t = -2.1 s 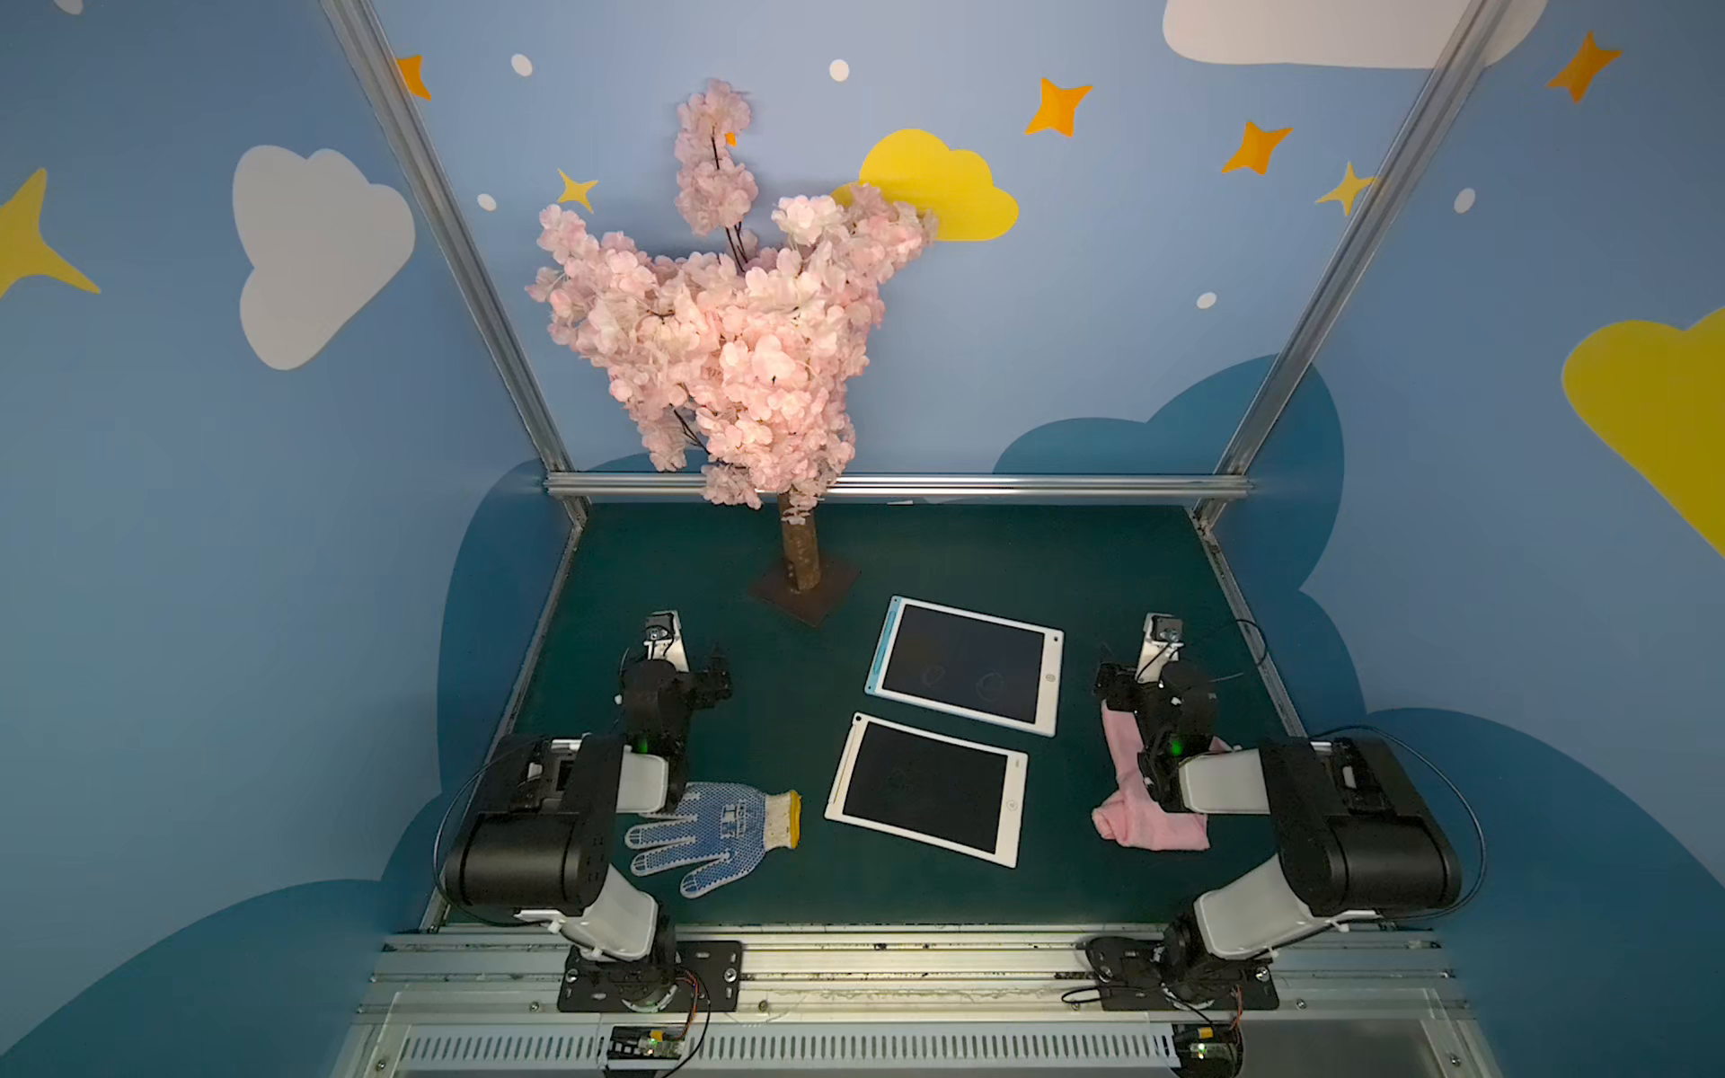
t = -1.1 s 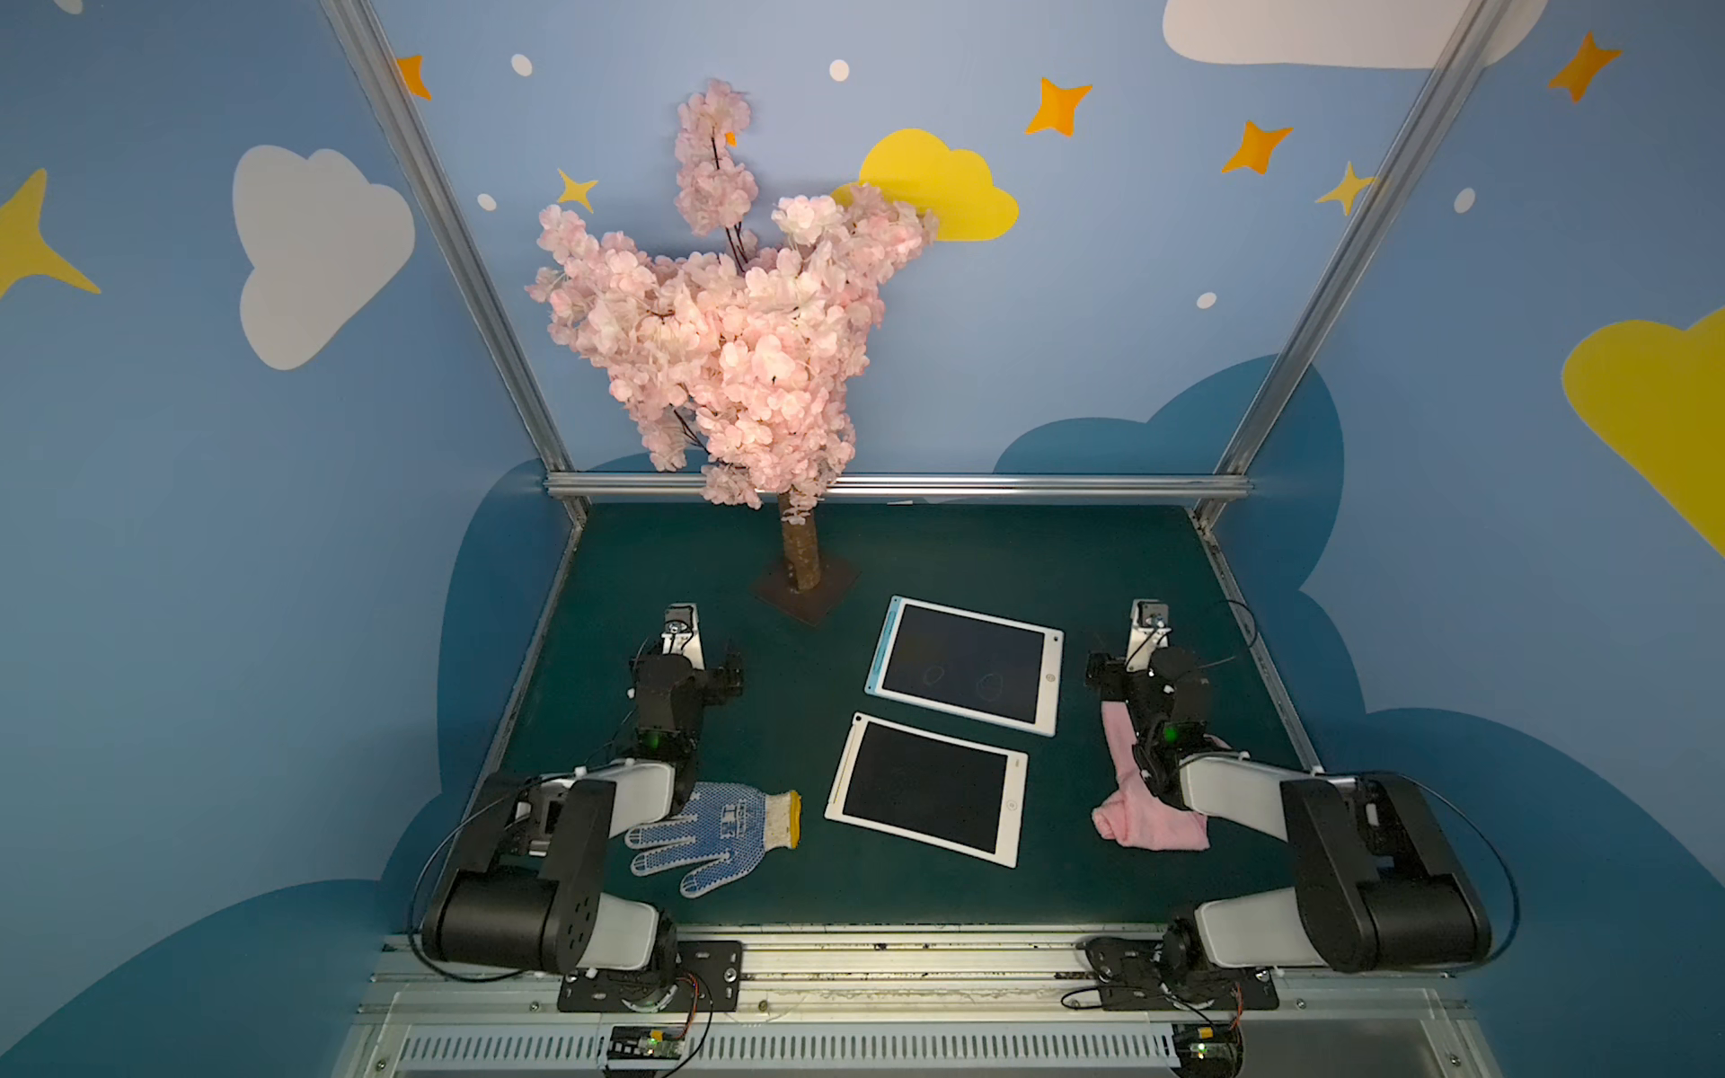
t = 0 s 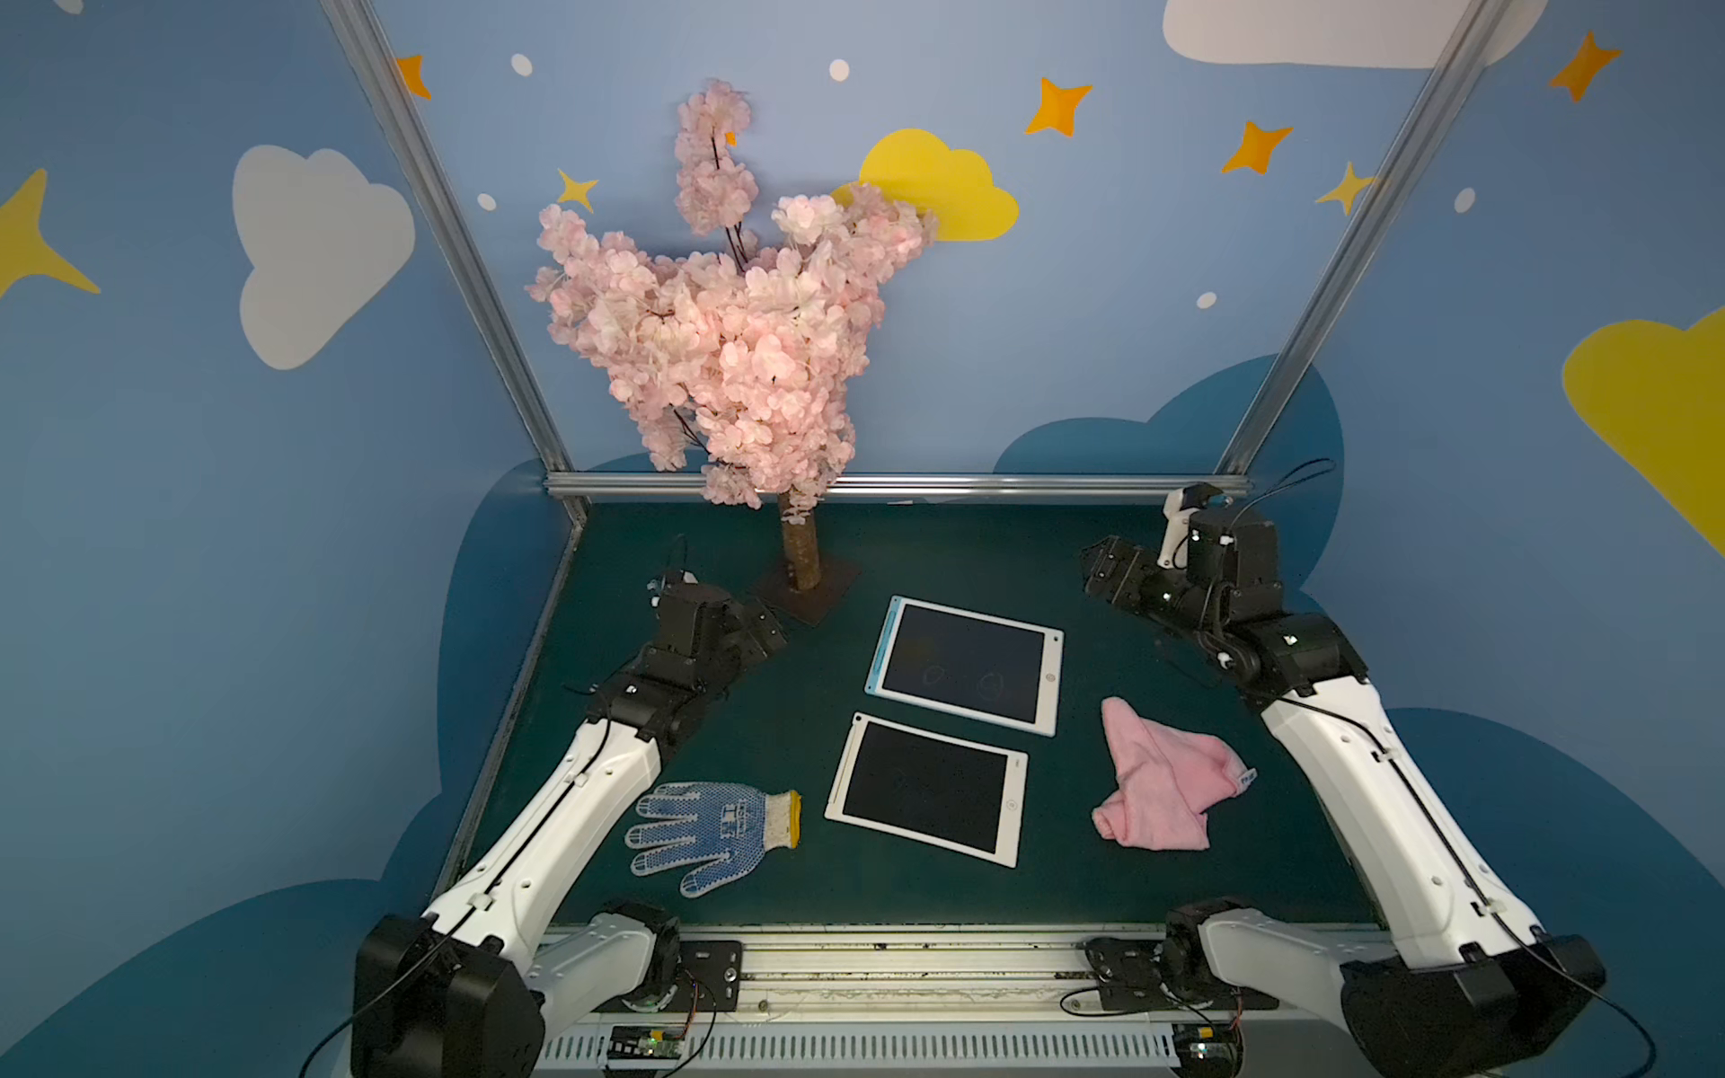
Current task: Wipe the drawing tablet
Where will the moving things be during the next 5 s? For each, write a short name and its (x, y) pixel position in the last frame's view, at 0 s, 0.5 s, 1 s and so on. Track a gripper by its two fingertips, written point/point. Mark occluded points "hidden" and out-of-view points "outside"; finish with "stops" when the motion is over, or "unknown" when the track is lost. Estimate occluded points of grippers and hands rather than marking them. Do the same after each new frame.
pink cloth: (1164, 779) (1164, 779) (1164, 779) (1164, 778) (1157, 771) (1145, 755) (1138, 757) (1150, 667) (1108, 579) (1040, 573) (955, 602)
robot's left gripper: (721, 649)/(775, 611) (801, 693)/(863, 679) (832, 697)/(891, 687) (839, 696)/(897, 687) (843, 698)/(899, 689) (842, 695)/(898, 687) (844, 689)/(900, 680) (828, 669)/(865, 653) (872, 648)/(885, 642) (870, 646)/(878, 643) (858, 648)/(860, 647)
robot's right gripper: (1086, 551)/(1144, 575) (1072, 641)/(1131, 665) (1133, 724)/(1175, 770) (1148, 777)/(1181, 828) (1143, 779)/(1168, 825) (1142, 715)/(1169, 770) (1132, 758)/(1145, 784) (1157, 680)/(1158, 681) (1109, 600)/(1110, 601) (1045, 594)/(1046, 595) (957, 599)/(958, 599)

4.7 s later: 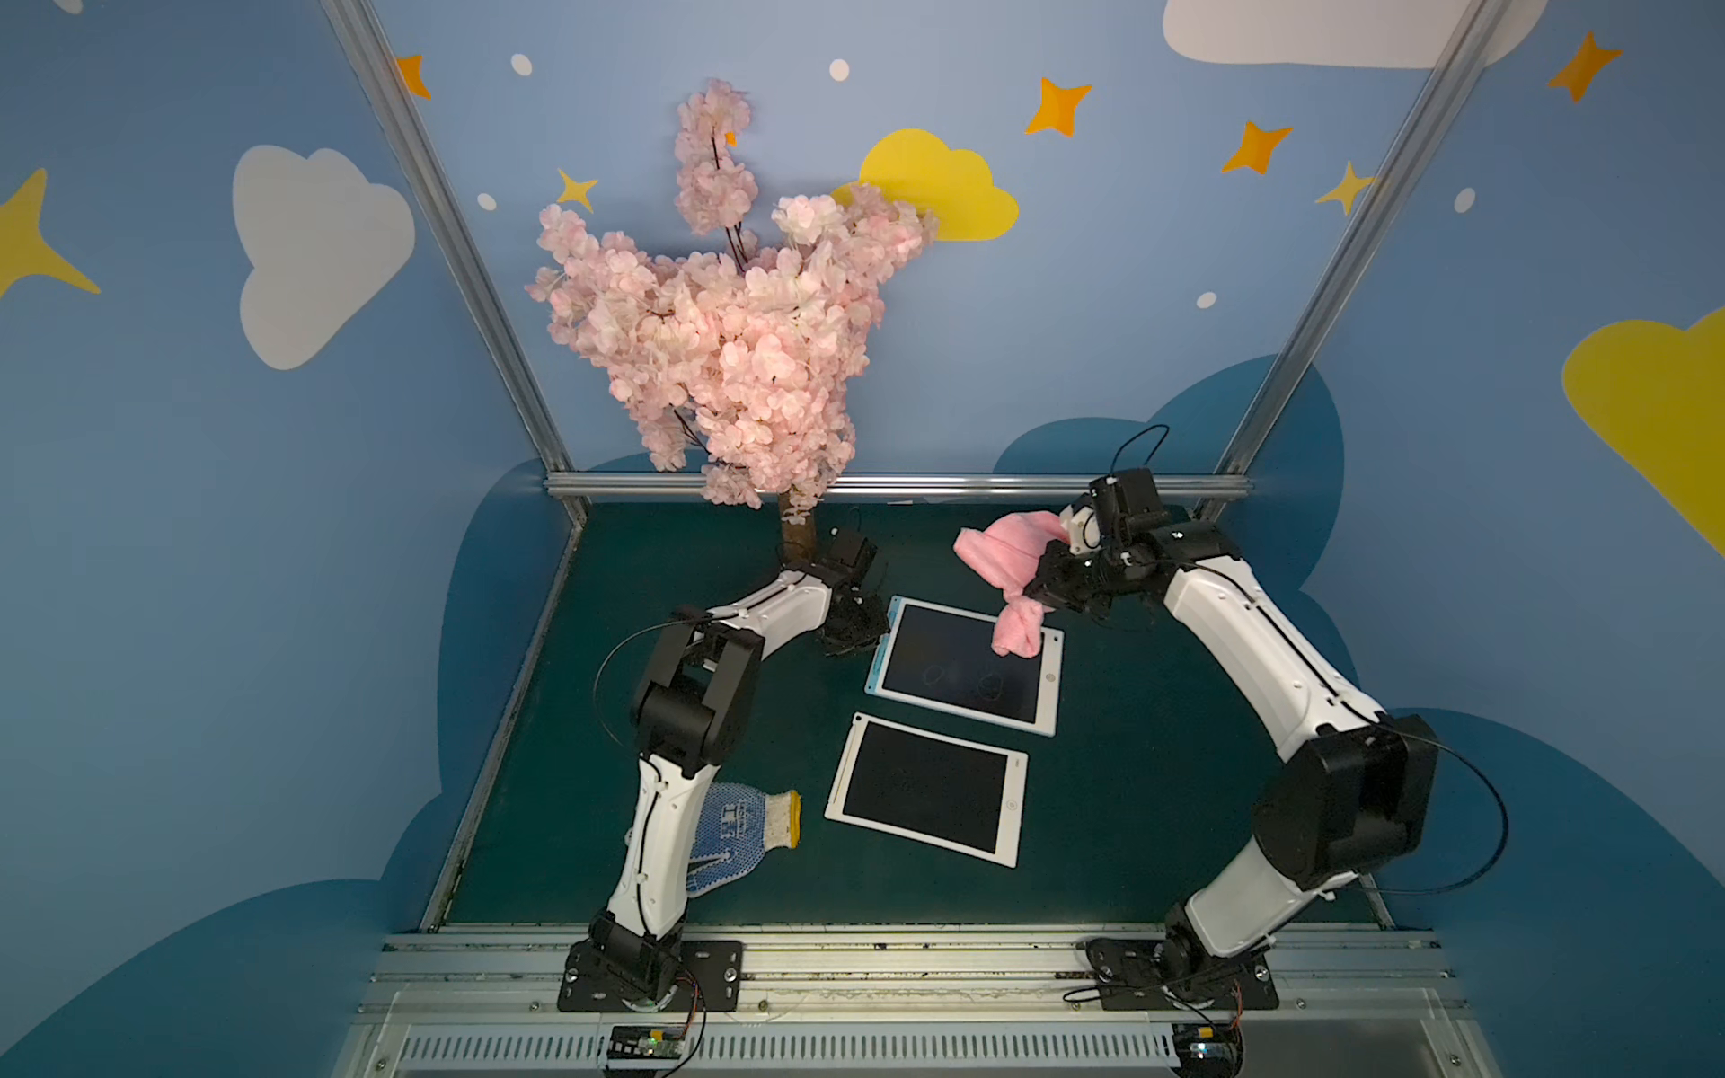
pink cloth: (1019, 571) (900, 628) (885, 645) (890, 628) (889, 628) (893, 629) (908, 628) (930, 686) (948, 698) (952, 695) (911, 685)
robot's left gripper: (872, 640)/(875, 638) (847, 649)/(849, 648) (839, 648)/(840, 647) (852, 674)/(854, 673) (853, 671)/(854, 670) (847, 642)/(848, 641) (856, 655)/(857, 654) (869, 637)/(870, 636) (876, 638)/(878, 637) (866, 658)/(874, 653) (867, 659)/(875, 656)
robot's right gripper: (1025, 590)/(1026, 591) (905, 632)/(906, 633) (876, 655)/(877, 655) (887, 635)/(888, 636) (890, 620)/(891, 620) (874, 672)/(875, 672) (915, 635)/(916, 636) (925, 692)/(926, 693) (958, 707)/(960, 707) (957, 703)/(958, 704) (919, 697)/(920, 697)

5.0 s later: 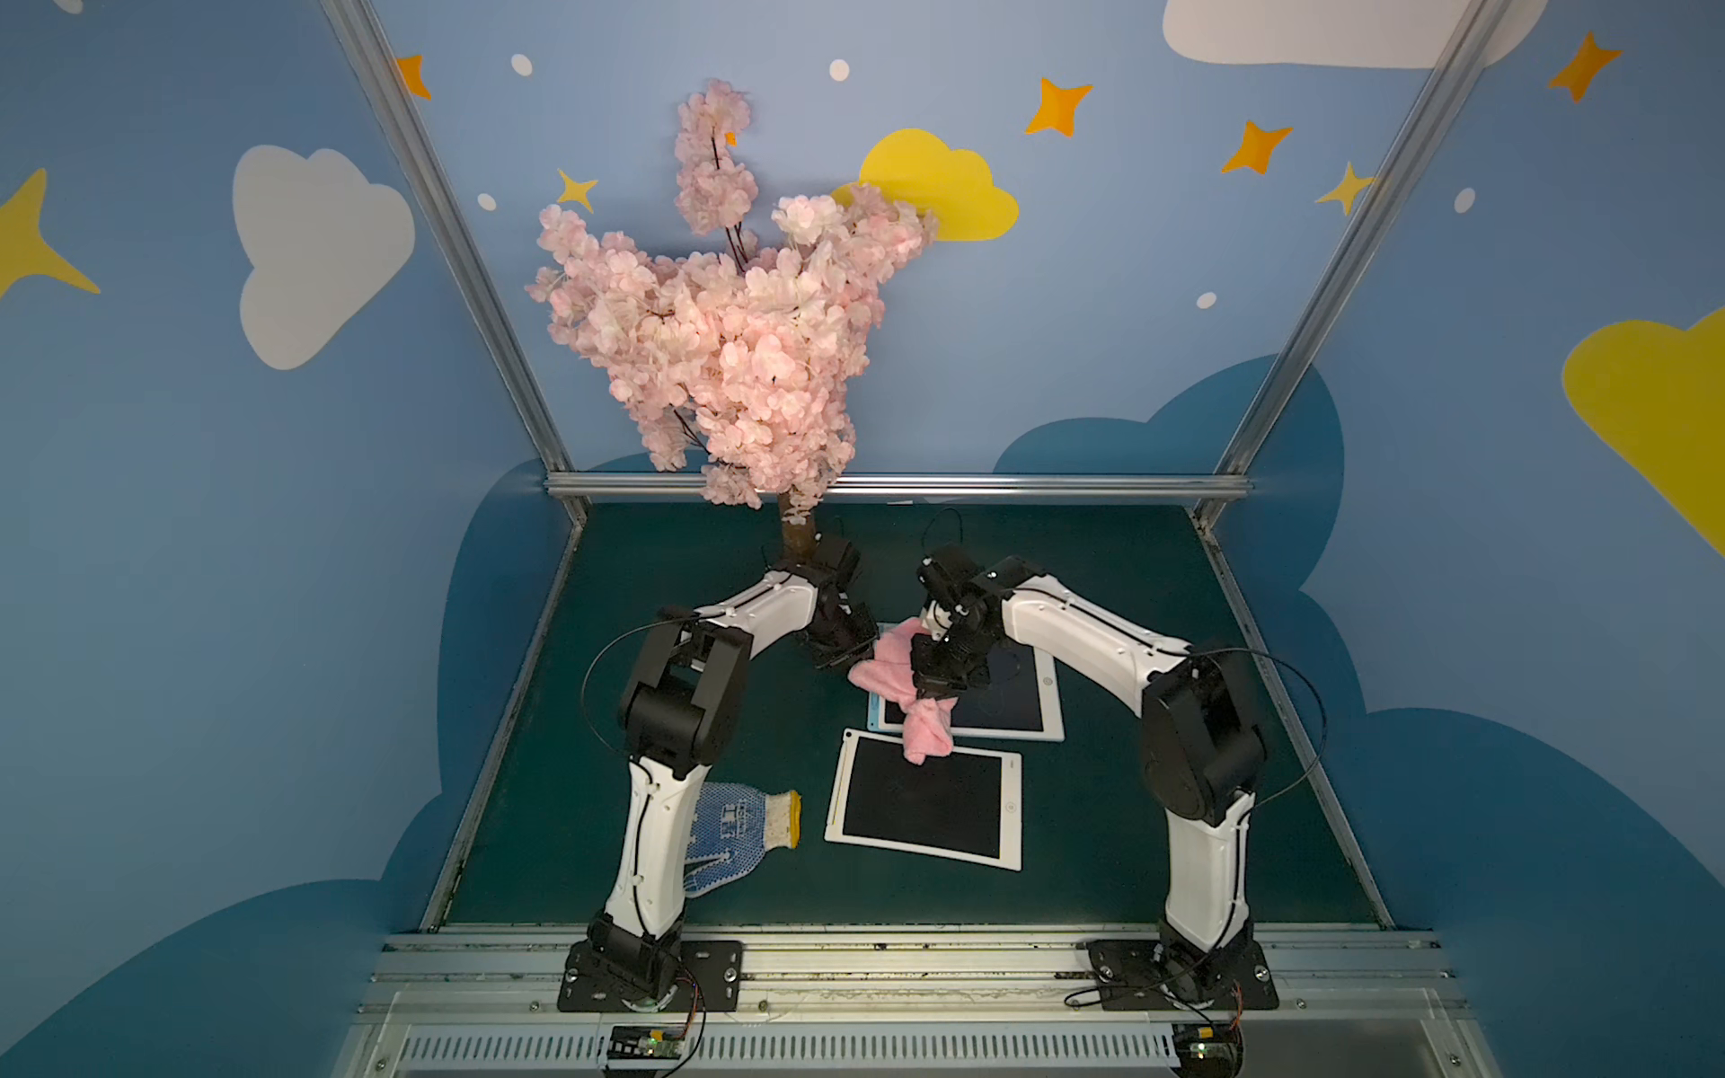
pink cloth: (911, 685) (900, 660) (896, 639) (908, 631) (934, 629) (907, 624) (894, 633) (907, 642) (907, 675) (890, 669) (881, 686)
robot's right gripper: (919, 697)/(920, 697) (902, 636)/(902, 637) (893, 657)/(894, 657) (902, 635)/(903, 636) (907, 641)/(908, 641) (906, 625)/(907, 625) (910, 634)/(911, 635) (896, 652)/(897, 652) (902, 700)/(903, 700) (893, 667)/(894, 668) (885, 686)/(886, 686)

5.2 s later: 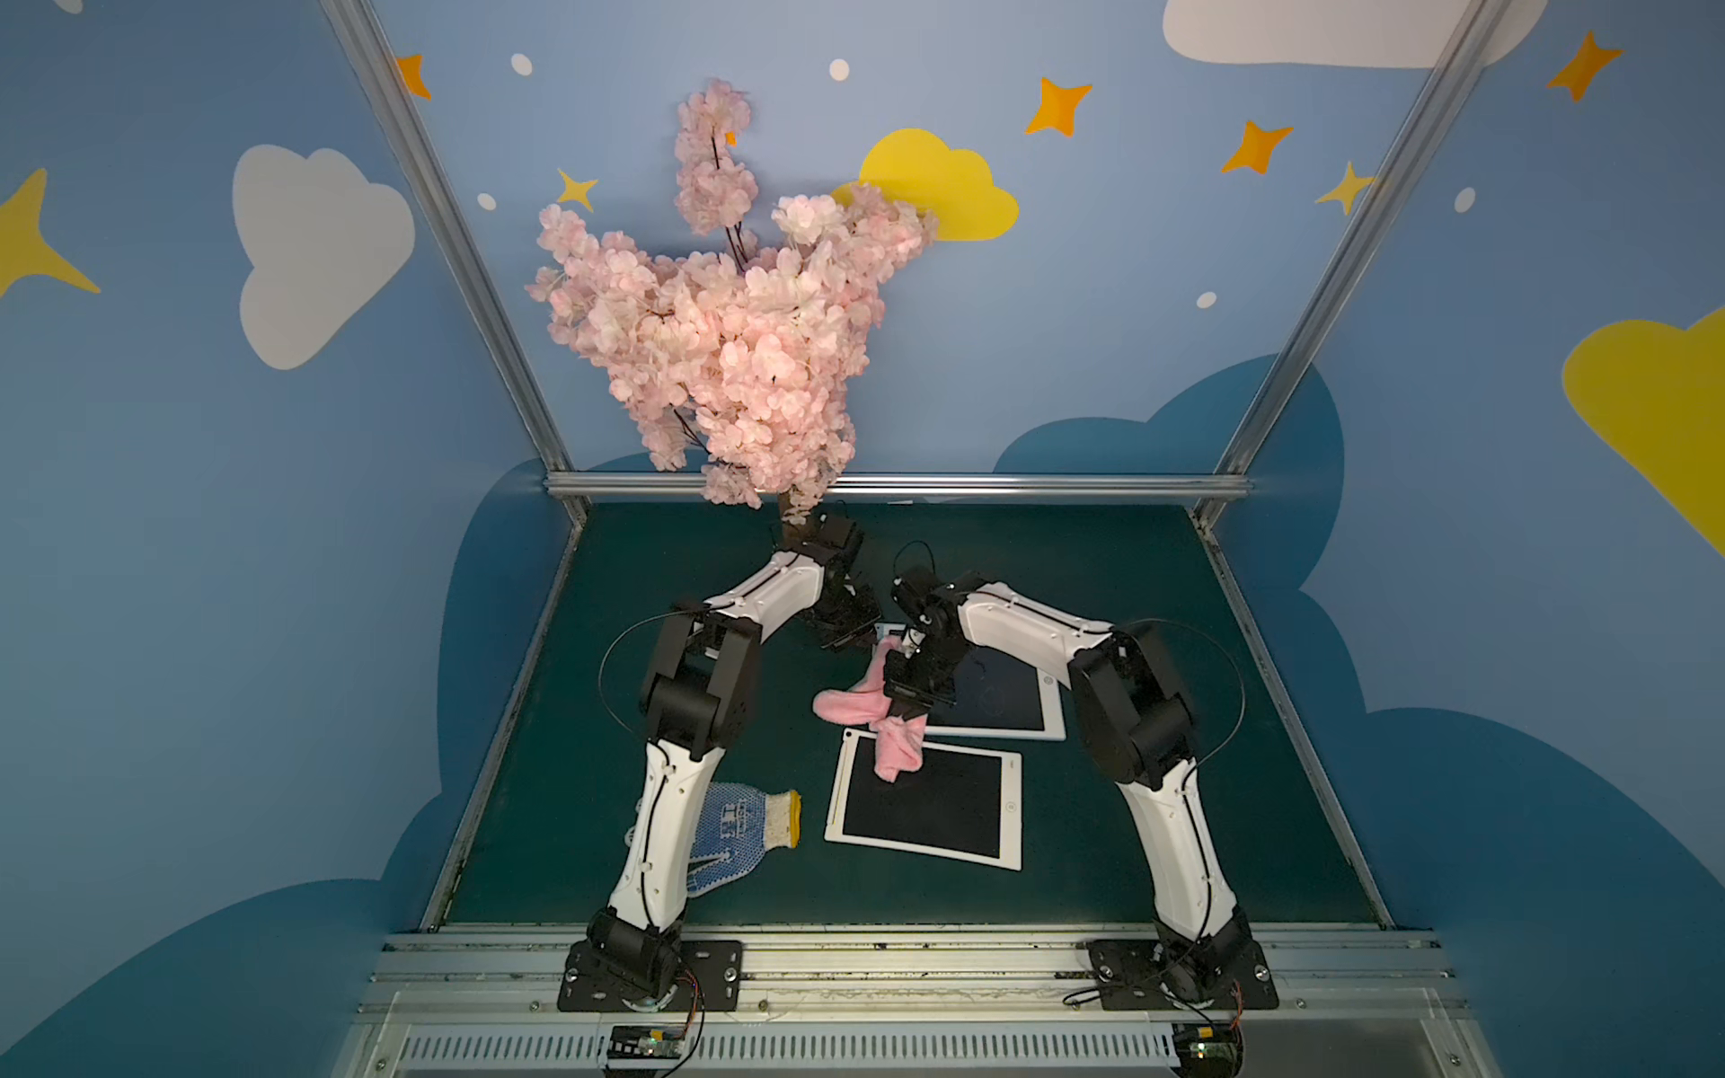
pink cloth: (881, 709) (875, 705) (882, 695) (924, 707) (900, 701) (933, 707) (912, 708) (942, 687) (909, 674) (958, 667) (927, 677)
robot's right gripper: (889, 719)/(890, 719) (880, 685)/(881, 686) (884, 713)/(885, 713) (970, 723)/(971, 724) (898, 714)/(899, 714) (971, 728)/(972, 728) (914, 714)/(915, 714) (997, 700)/(998, 701) (893, 690)/(894, 690) (962, 675)/(963, 676) (958, 696)/(959, 696)

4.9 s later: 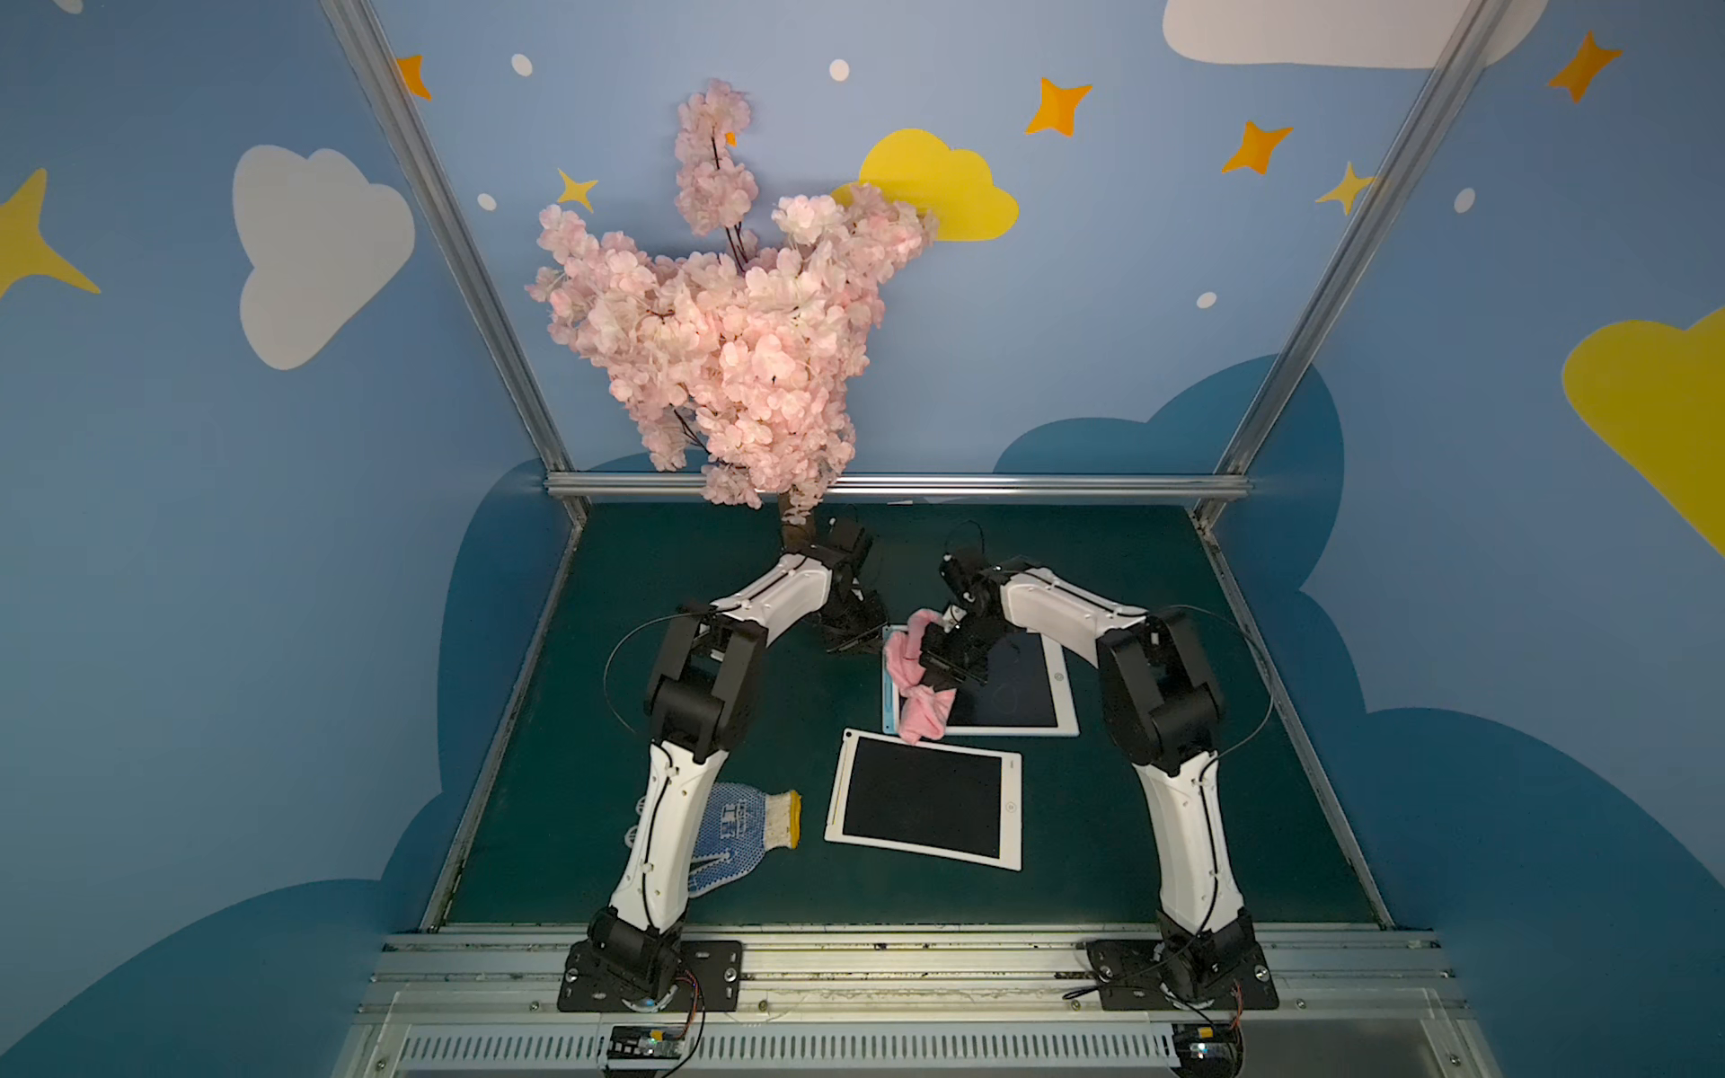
pink cloth: (922, 671) (949, 701) (1016, 685) (984, 693) (966, 698) (972, 698) (969, 704) (965, 706) (958, 711) (1004, 713) (1039, 705)
robot's left gripper: (878, 646)/(883, 644) (877, 647)/(883, 644) (878, 648)/(884, 645) (912, 678)/(923, 673) (880, 684)/(892, 680) stops
robot's right gripper: (923, 689)/(924, 690) (955, 714)/(956, 714) (1022, 702)/(1023, 703) (978, 713)/(979, 714) (974, 712)/(975, 712) (975, 710)/(976, 711) (1010, 721)/(1011, 722) (942, 725)/(943, 725) (1032, 732)/(1033, 733) (996, 731)/(996, 731) (1018, 716)/(1019, 716)

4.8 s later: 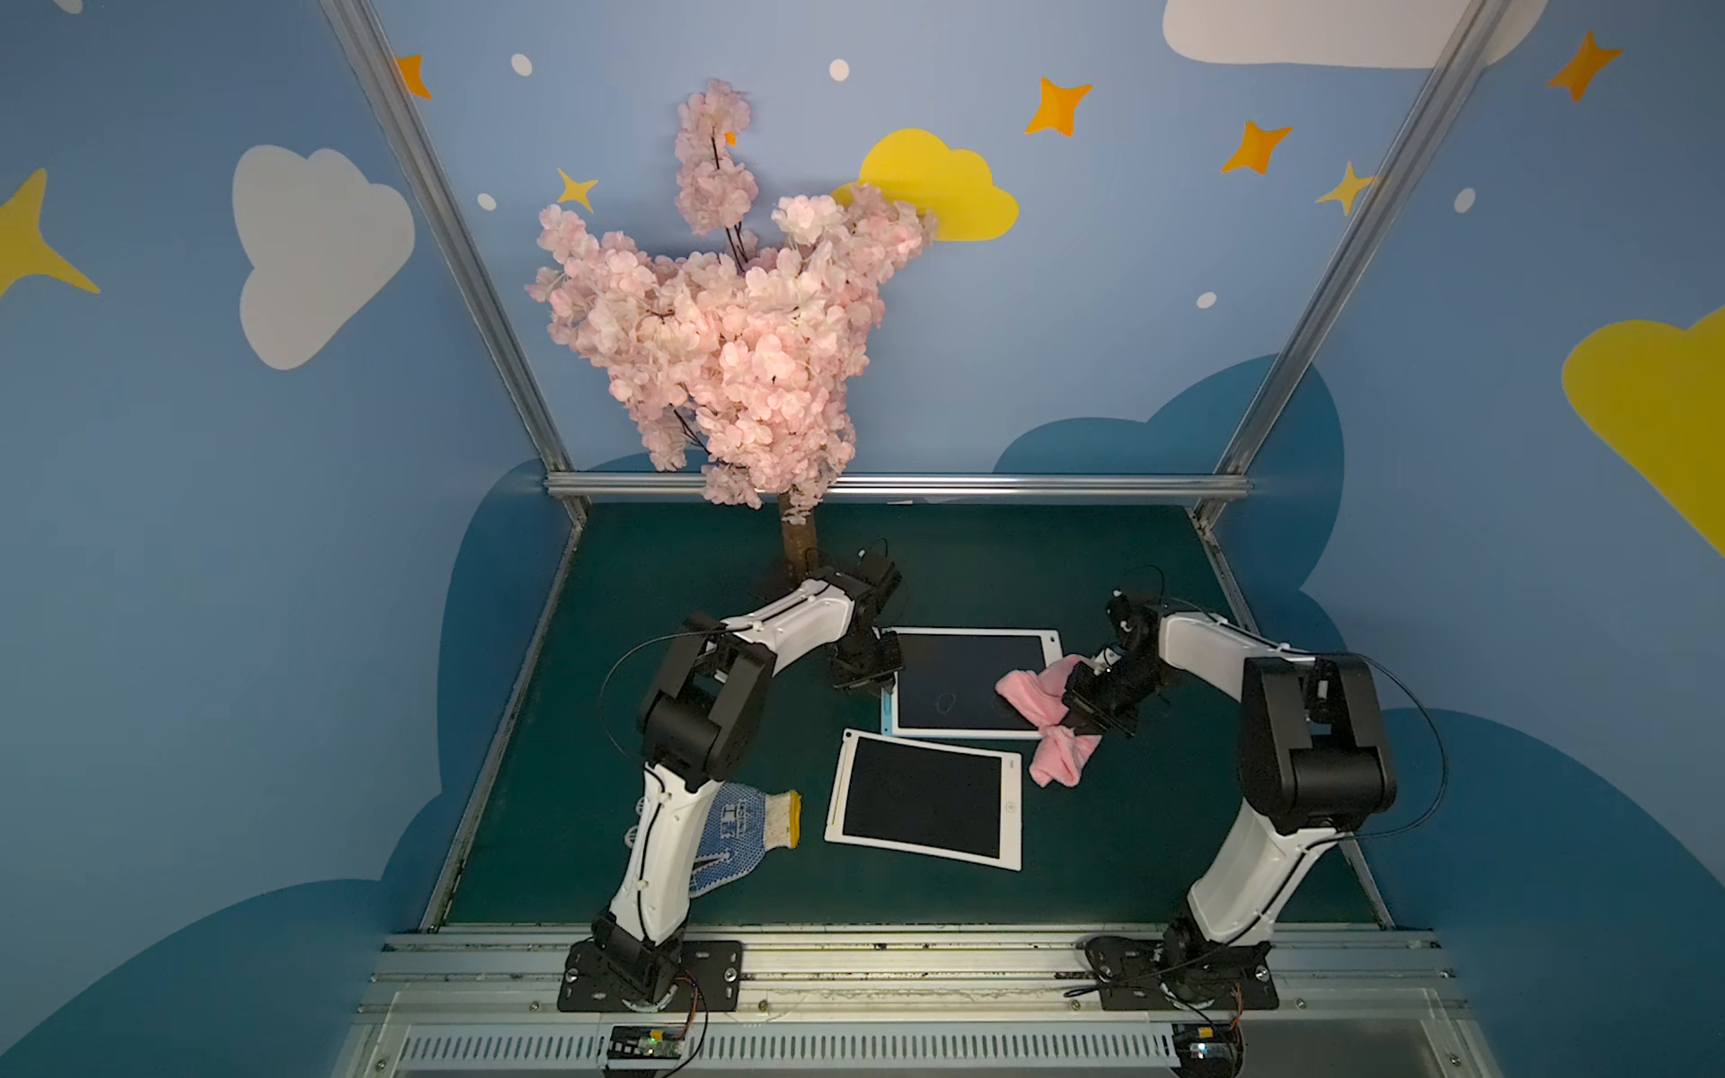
pink cloth: (1054, 711) (1017, 695) (1022, 685) (1004, 667) (971, 651) (918, 642) (967, 638) (984, 638) (1040, 636) (1042, 665) (1047, 678)
robot's right gripper: (1058, 729)/(1059, 730) (929, 706)/(930, 706) (1026, 697)/(1026, 698) (911, 673)/(911, 673) (982, 657)/(983, 657) (898, 646)/(899, 647) (1018, 646)/(1018, 647) (948, 653)/(949, 654) (1047, 643)/(1048, 644) (1048, 676)/(1049, 676) (1058, 663)/(1060, 664)

